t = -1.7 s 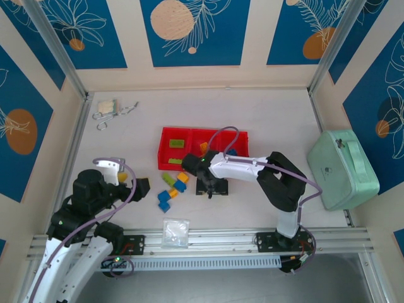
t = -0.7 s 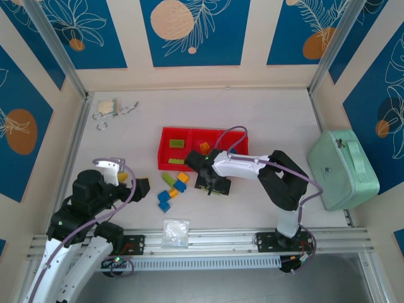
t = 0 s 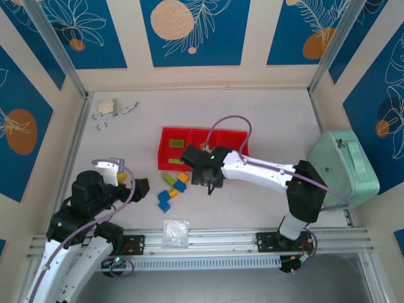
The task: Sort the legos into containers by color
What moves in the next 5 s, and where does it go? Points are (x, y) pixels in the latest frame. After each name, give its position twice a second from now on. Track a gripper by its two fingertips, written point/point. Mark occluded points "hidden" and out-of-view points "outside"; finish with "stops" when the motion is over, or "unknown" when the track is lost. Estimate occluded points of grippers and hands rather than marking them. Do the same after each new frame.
green lego brick: (169, 179) (169, 179) (169, 179) (169, 179) (169, 179) (169, 179) (167, 182) (166, 185) (164, 178) (165, 163) (170, 154)
robot's left gripper: (128, 175)/(148, 178) (127, 174)/(148, 178) (127, 174)/(147, 178) (131, 176)/(151, 177) (139, 185)/(161, 180) (154, 178)/(175, 172) (160, 178)/(176, 173) (159, 180)/(168, 177) (162, 178)/(166, 176) (161, 153)/(165, 151) (165, 148)/(169, 146)
robot's right gripper: (201, 179)/(215, 180) (166, 140)/(179, 141) (162, 145)/(181, 147) (171, 136)/(193, 138) (224, 145)/(245, 150) (231, 152)/(250, 155) (232, 157)/(251, 159) (234, 160)/(254, 164) (233, 160)/(252, 165) (232, 162)/(252, 168) (233, 164)/(254, 169)

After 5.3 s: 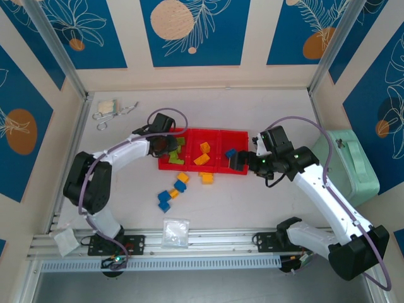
square orange lego brick: (207, 179) (207, 179) (207, 179) (207, 179) (207, 179) (207, 179) (207, 179) hidden hidden hidden (197, 151)
robot's left gripper: (169, 148)/(173, 146) (165, 144)/(179, 139) (147, 149)/(167, 143) (128, 169)/(151, 166) (129, 169)/(152, 168) (129, 169)/(151, 169) (125, 172)/(148, 172) (124, 173)/(148, 173) (121, 176)/(145, 175) (114, 178)/(138, 175) (116, 178)/(140, 175)
robot's right gripper: (233, 165)/(254, 171) (229, 164)/(251, 168) (220, 166)/(241, 169) (210, 173)/(232, 178) (204, 180)/(224, 182) (199, 178)/(218, 178) (203, 182)/(217, 180) (205, 182)/(214, 181) (196, 163)/(205, 161) (193, 146)/(202, 145) (190, 145)/(209, 143)

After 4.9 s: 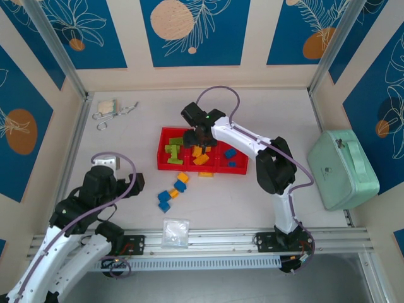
red three-compartment tray: (203, 150) (203, 150) (203, 150) (200, 144) (199, 143) stops
wide green lego brick: (177, 141) (177, 141) (177, 141) (171, 140) stops
small orange lego brick: (206, 147) hidden (207, 145) (202, 138) (201, 137) stops
long orange lego brick: (201, 160) (203, 160) (202, 160) (200, 153) stops
square orange lego brick: (197, 151) hidden (199, 151) (196, 145) (194, 144) stops
long orange lego brick: (206, 174) (206, 174) (206, 174) (206, 172) (205, 174) (206, 178) (208, 185) hidden hidden hidden hidden
blue lego brick: (230, 153) hidden hidden hidden hidden hidden (223, 139) stops
small blue lego brick: (232, 164) (232, 164) hidden hidden hidden hidden hidden hidden hidden hidden (227, 148)
robot's right gripper: (191, 145)/(208, 143) (200, 155)/(223, 155) (208, 174)/(229, 176) (201, 166)/(220, 167) (197, 171)/(212, 166) (195, 178)/(207, 173) (202, 185)/(216, 177) (207, 186)/(216, 175) (206, 187)/(211, 180) (202, 167)/(206, 163) (195, 128)/(199, 127)

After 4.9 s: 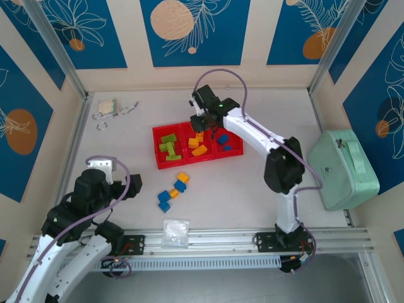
square blue lego brick: (164, 206) (164, 206) (164, 206) (164, 206) (164, 206) (164, 206) (165, 206) (167, 206) (170, 206) stops
robot's left gripper: (113, 176)/(137, 175) (113, 177)/(137, 176) (126, 180)/(149, 179) (141, 196)/(161, 192) (151, 199)/(172, 198) (155, 205)/(173, 206) (159, 208)/(174, 210) (161, 206)/(174, 208) (161, 205)/(176, 206) (170, 200)/(183, 201) (163, 196)/(179, 200)
robot's right gripper: (197, 126)/(202, 124) (190, 136)/(199, 133) (198, 136)/(219, 132) (219, 157)/(239, 158) (221, 163)/(242, 165) (222, 167)/(243, 169) stops

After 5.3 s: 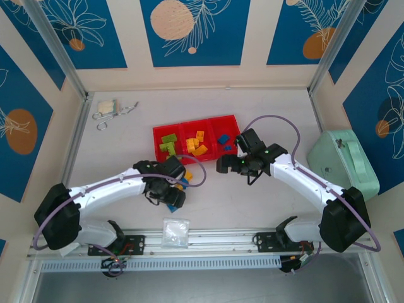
square blue lego brick: (172, 206) hidden hidden hidden hidden hidden hidden (226, 143) stops
robot's left gripper: (164, 197)/(179, 203) (168, 203)/(180, 208) (168, 203)/(180, 210) (172, 203)/(182, 210) (169, 209)/(175, 212) (194, 184)/(200, 187) (224, 126)/(231, 127) (213, 120)/(229, 125) (191, 121)/(211, 131) (157, 175)/(176, 184) (160, 184)/(177, 193)
robot's right gripper: (221, 168)/(242, 170) (221, 169)/(241, 170) (221, 170)/(242, 171) (222, 167)/(242, 168) (224, 166)/(245, 167) (240, 157)/(262, 161) (258, 163)/(280, 169) (261, 166)/(283, 173) (257, 164)/(278, 171) (248, 158)/(266, 167) (248, 158)/(266, 167)

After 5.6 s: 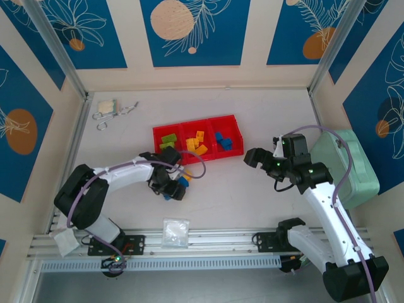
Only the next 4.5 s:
square blue lego brick: (169, 194) hidden hidden hidden hidden hidden hidden hidden (225, 128) (225, 128)
robot's left gripper: (166, 191)/(179, 197) (167, 193)/(177, 196) (166, 197)/(174, 200) (168, 196)/(174, 198) (175, 165)/(182, 167) (210, 131)/(216, 132) (224, 124)/(230, 124) (215, 122)/(231, 122) (181, 151)/(201, 156) (167, 180)/(185, 187)
robot's right gripper: (248, 158)/(266, 168) (247, 157)/(264, 167) (246, 157)/(264, 166) (245, 156)/(262, 166) (244, 154)/(260, 165) (251, 155)/(267, 167) (255, 155)/(269, 167) (253, 157)/(268, 169) (247, 159)/(262, 171) (236, 160)/(253, 170)

